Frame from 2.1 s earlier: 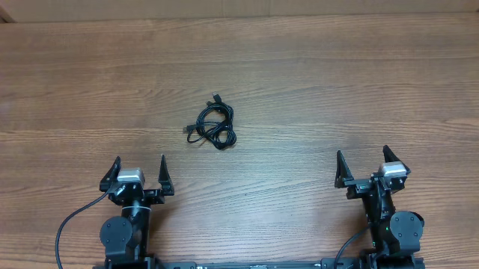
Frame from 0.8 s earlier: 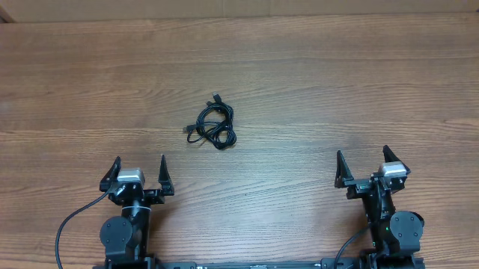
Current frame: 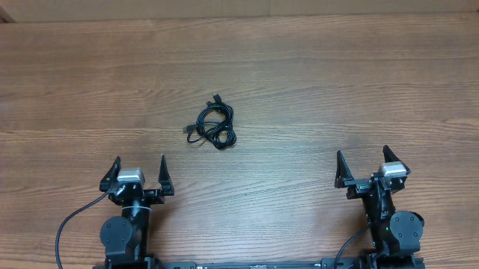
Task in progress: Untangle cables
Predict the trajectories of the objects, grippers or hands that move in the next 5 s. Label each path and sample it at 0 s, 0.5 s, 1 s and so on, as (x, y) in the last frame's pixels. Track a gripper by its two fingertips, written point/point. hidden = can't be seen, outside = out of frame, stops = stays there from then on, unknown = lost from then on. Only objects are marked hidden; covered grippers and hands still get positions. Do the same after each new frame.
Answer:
black cable bundle: (214, 126) (214, 126) (214, 126) (214, 126) (214, 126) (214, 126) (214, 126) (214, 127) (215, 121) (226, 93) (219, 92)
robot's left gripper: (122, 158)/(163, 157) (120, 159)/(161, 156) (122, 159)/(162, 156) (145, 166)/(179, 165) (137, 133)/(176, 131) (176, 109)/(213, 119) (178, 95)/(213, 105) (185, 108)/(216, 118) (203, 120)/(203, 120) (208, 72)/(208, 72) (184, 80)/(184, 80)

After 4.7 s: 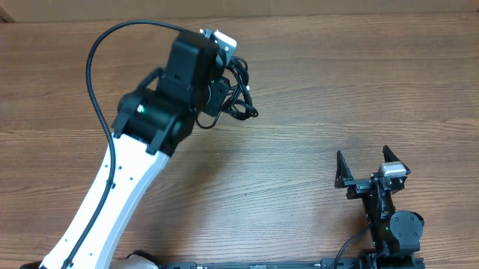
black cable bundle: (232, 91) (213, 92) (225, 111) (253, 136) (274, 147) (295, 148) (309, 138) (312, 126) (296, 114) (296, 131) (312, 140)
robot's left gripper: (209, 75)/(209, 75) (175, 88)/(175, 88) (204, 105)/(204, 105) (242, 122)/(242, 123) (252, 122)/(252, 123) (269, 128)/(269, 128) (291, 123)/(291, 124) (300, 112)/(301, 112) (278, 89)/(278, 89) (274, 104)/(274, 104) (312, 129)/(312, 129)
robot's right gripper: (341, 152)/(382, 147) (341, 151)/(381, 148) (317, 167)/(343, 152) (315, 184)/(344, 157) (311, 207)/(323, 157) (309, 169)/(318, 149) (312, 161)/(315, 157) (309, 171)/(309, 171) (310, 167)/(321, 154) (311, 156)/(334, 137) (311, 164)/(317, 152)

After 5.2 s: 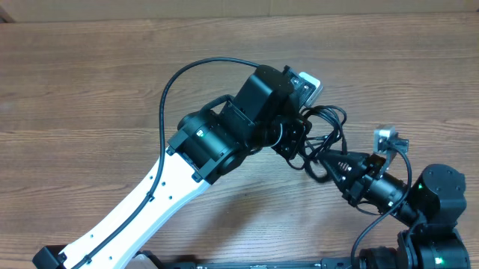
black cable bundle: (320, 140) (319, 140) (302, 124) (294, 136) (295, 151) (301, 159) (301, 160) (298, 158) (301, 160) (303, 167) (302, 177)
robot's left gripper: (309, 127)/(309, 127) (305, 137)/(305, 137) (292, 116)/(292, 116) (290, 132)/(290, 133) (284, 141)/(284, 141) (291, 148)/(291, 149) (295, 154)/(295, 154) (285, 144)/(285, 144) (296, 152)/(296, 153) (306, 164)/(306, 164) (314, 182)/(314, 182)
robot's right gripper: (321, 152)/(323, 151) (333, 146)/(338, 146) (315, 157)/(333, 145) (313, 158)/(338, 143) (317, 155)/(347, 144) (323, 151)/(355, 145) (322, 152)/(354, 146) (324, 151)/(356, 145) (324, 151)/(356, 145) (321, 152)/(353, 143) (316, 155)/(346, 141)

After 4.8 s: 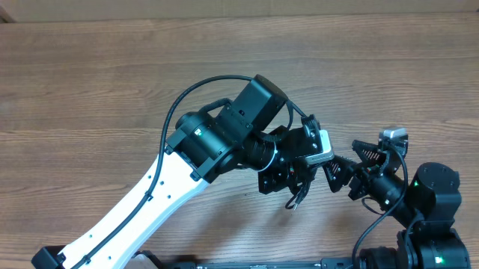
black cable bundle: (303, 175) (301, 179) (301, 171) (296, 161) (284, 144) (295, 136) (313, 148) (314, 152) (317, 156) (312, 155) (296, 137)
robot's left gripper: (313, 179)/(313, 180) (313, 182)/(313, 182) (302, 174)/(302, 174) (285, 154)/(286, 154) (268, 130)/(268, 130) (290, 126)/(290, 126) (297, 133)/(297, 134) (299, 134)/(299, 134) (318, 157)/(318, 158) (300, 137)/(300, 137) (281, 119)/(281, 119)
robot's right gripper: (319, 153)/(350, 143) (314, 158)/(343, 141) (331, 151)/(362, 155) (335, 150)/(366, 159) (333, 147)/(366, 148) (322, 149)/(354, 142) (312, 154)/(335, 138) (306, 169)/(326, 143) (306, 170)/(325, 143) (305, 171)/(326, 147) (310, 170)/(336, 150)

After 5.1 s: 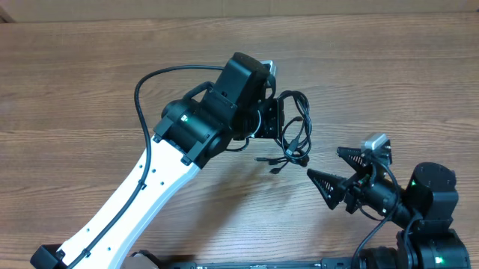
black cable bundle: (293, 134) (311, 141) (324, 147) (326, 152) (324, 149) (314, 141) (305, 131) (308, 135) (323, 156) (326, 161) (327, 156)
robot's left gripper: (283, 119)/(283, 119) (303, 131)/(303, 131) (315, 142)/(315, 142) (326, 157)/(326, 157) (317, 149)/(317, 149) (298, 131)/(298, 131) (289, 124)/(290, 124) (280, 116)/(280, 116) (308, 143)/(308, 144) (318, 142)/(318, 142) (325, 130)/(325, 130)
robot's right gripper: (310, 171)/(336, 151) (313, 165)/(340, 148) (321, 158)/(348, 148) (324, 153)/(351, 149) (329, 149)/(354, 153) (325, 146)/(352, 146) (329, 141)/(352, 150) (328, 136)/(355, 148) (348, 124)/(352, 149) (336, 133)/(329, 159) (334, 138)/(330, 154)

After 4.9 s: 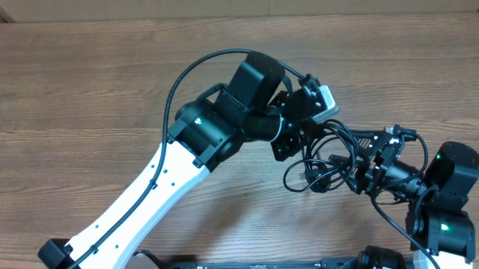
black cable bundle: (326, 157) (333, 150) (340, 147) (340, 157) (335, 152) (326, 139) (332, 141) (320, 152) (297, 154) (300, 139) (323, 132)
robot's left gripper: (324, 132)/(324, 133) (326, 116)/(326, 116) (331, 122)/(331, 122) (331, 154)/(331, 154) (329, 154)/(329, 154) (317, 139)/(317, 139) (328, 125)/(329, 125) (308, 138)/(308, 138) (281, 141)/(282, 141) (285, 131)/(285, 131) (312, 120)/(312, 120)
robot's right gripper: (335, 135)/(329, 157) (332, 142)/(330, 149) (333, 143)/(333, 143) (363, 154)/(363, 154) (399, 172)/(400, 176) (384, 144)/(396, 179) (351, 136)/(357, 162) (372, 164)/(372, 164) (391, 170)/(392, 176) (353, 148)/(362, 153) (343, 158)/(344, 145)

